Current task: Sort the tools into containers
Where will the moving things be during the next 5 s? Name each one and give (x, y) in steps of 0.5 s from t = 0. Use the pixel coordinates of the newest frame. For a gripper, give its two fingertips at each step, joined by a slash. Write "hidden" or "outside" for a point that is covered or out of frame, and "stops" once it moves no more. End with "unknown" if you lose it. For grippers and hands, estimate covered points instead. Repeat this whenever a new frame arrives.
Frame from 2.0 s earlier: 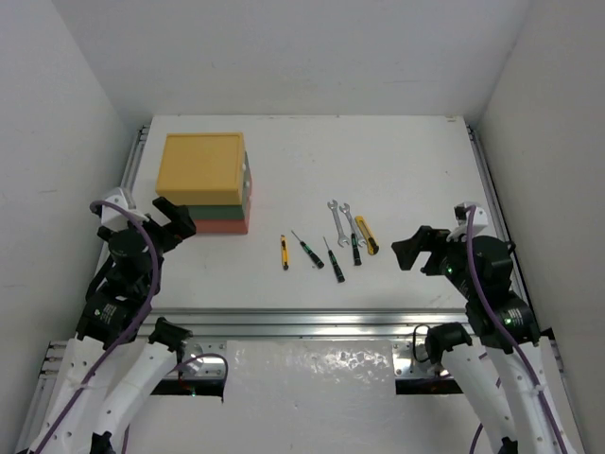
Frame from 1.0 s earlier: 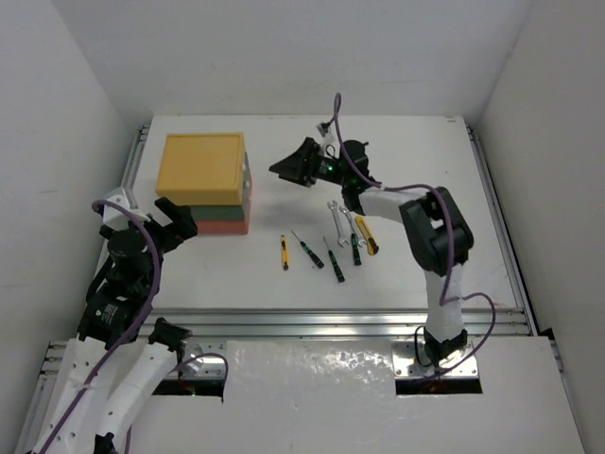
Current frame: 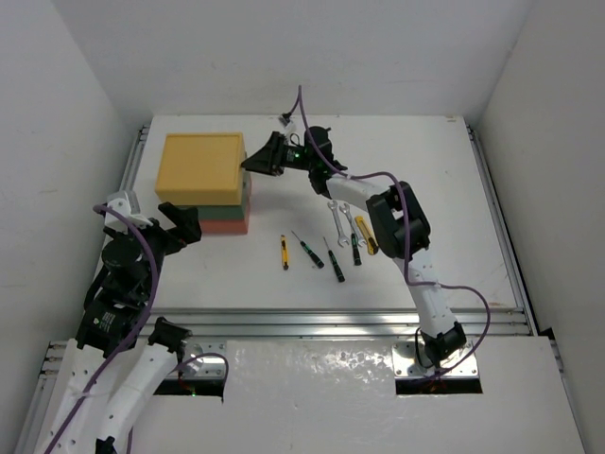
yellow drawer: (203, 170) (209, 171) (222, 171) (236, 171) stops
green and black screwdriver: (354, 242) (354, 242) (354, 242) (354, 242) (347, 228) (333, 203) (281, 141) (253, 171) (271, 174) stops
robot's right gripper: (241, 165)/(244, 167) (246, 166)/(247, 167) (285, 170)/(290, 176) (324, 195)/(330, 195) (352, 253)/(360, 252) (357, 255)/(358, 255) (281, 167)/(282, 167) (248, 169)/(262, 172) (292, 205)/(305, 201) (330, 252)/(343, 245) (336, 265)/(341, 262)

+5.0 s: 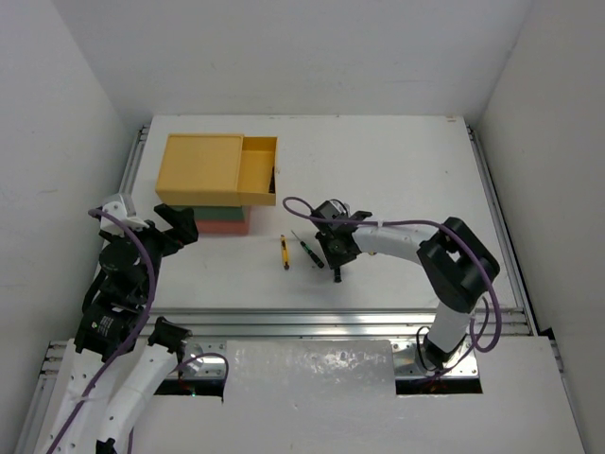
green and black screwdriver: (335, 261) (345, 262) (312, 211) (254, 144) (261, 174) stops
green and black screwdriver: (308, 250) (308, 250) (308, 250) (308, 250) (308, 250) (308, 250) (308, 250) (317, 251) (299, 227) (292, 216) (280, 144)
robot's left gripper: (156, 221)/(191, 208) (156, 221)/(191, 208) (157, 221)/(191, 208) (162, 221)/(196, 208) (165, 220)/(199, 209) (170, 220)/(204, 210) (170, 220)/(204, 210) (189, 220)/(222, 213) (275, 232)/(286, 234) (303, 220)/(304, 220) (274, 144)/(276, 143)
robot's right gripper: (336, 265)/(341, 262) (348, 270)/(348, 270) (322, 229)/(323, 229) (252, 155)/(257, 154) (281, 187)/(295, 183) (320, 257)/(331, 251) (315, 263)/(322, 260) (326, 266)/(329, 265) (304, 253)/(306, 252) (293, 253)/(301, 246) (315, 240)/(341, 233)

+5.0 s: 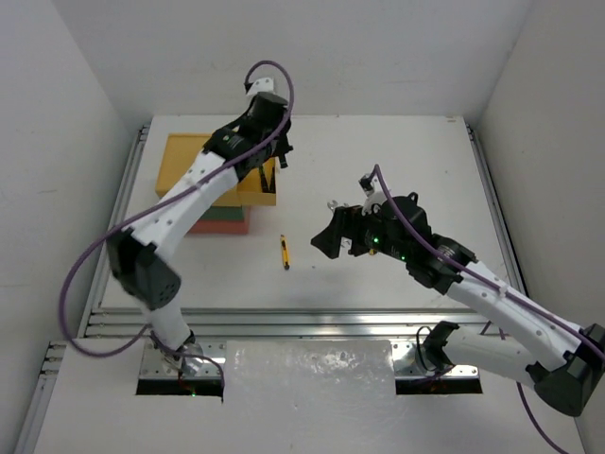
yellow drawer: (238, 171) (234, 171) (233, 170) (233, 170) (221, 170) (202, 171) (196, 171) stops
green and black screwdriver: (273, 174) (269, 173) (268, 173) (268, 173) (255, 173) (238, 173) hidden hidden hidden hidden hidden
green and black screwdriver: (262, 174) (260, 173) (259, 173) (259, 173) (247, 173) (232, 173) hidden hidden hidden hidden hidden
green and black screwdriver: (281, 144) (258, 164) (249, 173) (249, 173) hidden hidden hidden hidden hidden hidden hidden
robot's left gripper: (277, 142)/(279, 141) (239, 160)/(250, 159) (269, 146)/(273, 146) (288, 176)/(288, 176) (266, 168)/(266, 168) (242, 171)/(242, 171) (242, 169)/(249, 169) (195, 165)/(229, 159) (181, 209)/(216, 203) (188, 209)/(222, 205) (189, 209)/(223, 204)
robot's right gripper: (313, 240)/(339, 233) (330, 244)/(358, 234) (330, 244)/(358, 234) (331, 245)/(359, 236) (332, 247)/(360, 237) (328, 249)/(356, 239) (323, 247)/(351, 237) (272, 210)/(285, 213) (251, 189)/(257, 193) (244, 179)/(248, 183) (241, 184)/(244, 188)

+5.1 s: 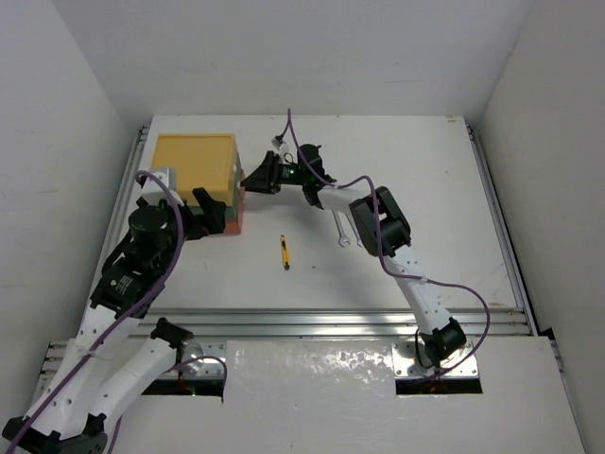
green drawer: (199, 188) (199, 188) (204, 189) (213, 189) (232, 191) stops
slim yellow utility knife: (285, 253) (285, 253) (285, 253) (285, 253) (285, 253) (285, 253) hidden (295, 249) (274, 206) (252, 181) (259, 201)
robot's right gripper: (240, 184)/(244, 188) (236, 184)/(239, 187) (235, 183)/(236, 185) (246, 186)/(247, 187) (278, 193)/(282, 199) (268, 237)/(285, 234) (288, 257)/(299, 254) (303, 262)/(305, 262) (272, 210)/(275, 210) (250, 183)/(264, 181) (366, 204)/(376, 203)

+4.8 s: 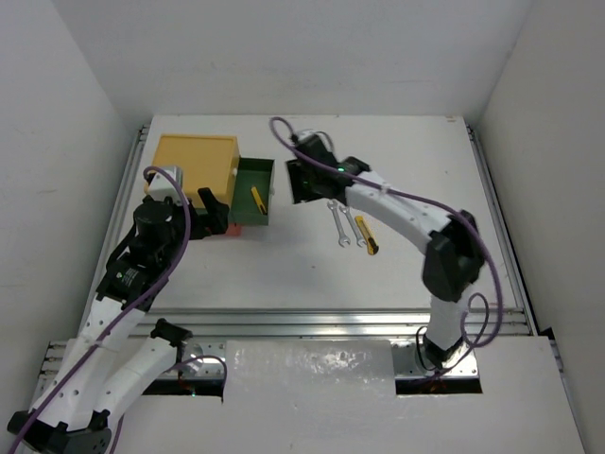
green drawer: (234, 191) (234, 191) (234, 191) (234, 191) (234, 191) (234, 191) (234, 191) (232, 191) (226, 190) (219, 189) (204, 189)
large yellow utility knife: (367, 235) (367, 235) (367, 235) (366, 232) (311, 203) (260, 186) (252, 192) hidden hidden (244, 196) hidden
robot's left gripper: (191, 210)/(225, 206) (193, 211)/(227, 207) (197, 211)/(230, 209) (198, 211)/(231, 209) (196, 211)/(230, 208) (195, 211)/(228, 208) (202, 210)/(232, 207) (301, 200)/(301, 200) (277, 190)/(277, 190) (259, 183)/(259, 183) (243, 181)/(243, 181)
robot's right gripper: (297, 194)/(311, 191) (377, 232)/(385, 231) (366, 232)/(375, 231) (366, 232)/(371, 231) (328, 203)/(332, 204) (248, 172)/(252, 174) (253, 180)/(268, 184) (365, 201)/(385, 204) (366, 232)/(388, 233) (363, 231)/(384, 232) (359, 235)/(380, 235)

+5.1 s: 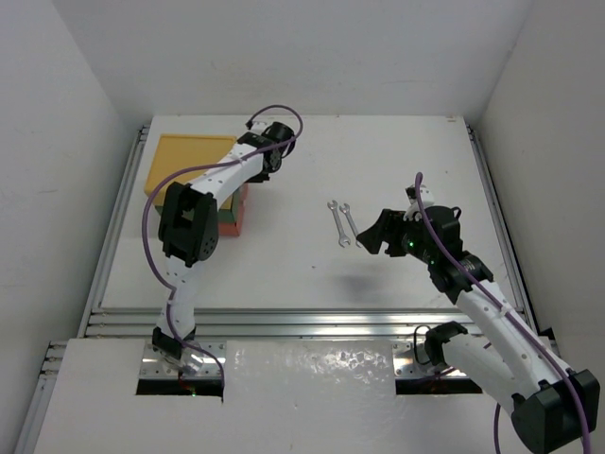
robot's left gripper: (242, 181)/(242, 181) (244, 180)/(250, 181) (249, 202)/(259, 204) (240, 205)/(249, 208) (241, 199)/(249, 203) (240, 200)/(246, 203) (238, 200)/(243, 202) (241, 203)/(241, 203) (255, 181)/(278, 184) (165, 185)/(204, 172) (148, 212)/(184, 194)
robot's right gripper: (359, 236)/(379, 236) (358, 236)/(379, 236) (356, 238)/(376, 237) (352, 242)/(371, 242) (350, 242)/(369, 241) (348, 242)/(366, 241) (346, 242)/(364, 241) (347, 243)/(365, 242) (341, 241)/(357, 242) (288, 210)/(298, 218) (245, 201)/(252, 209)

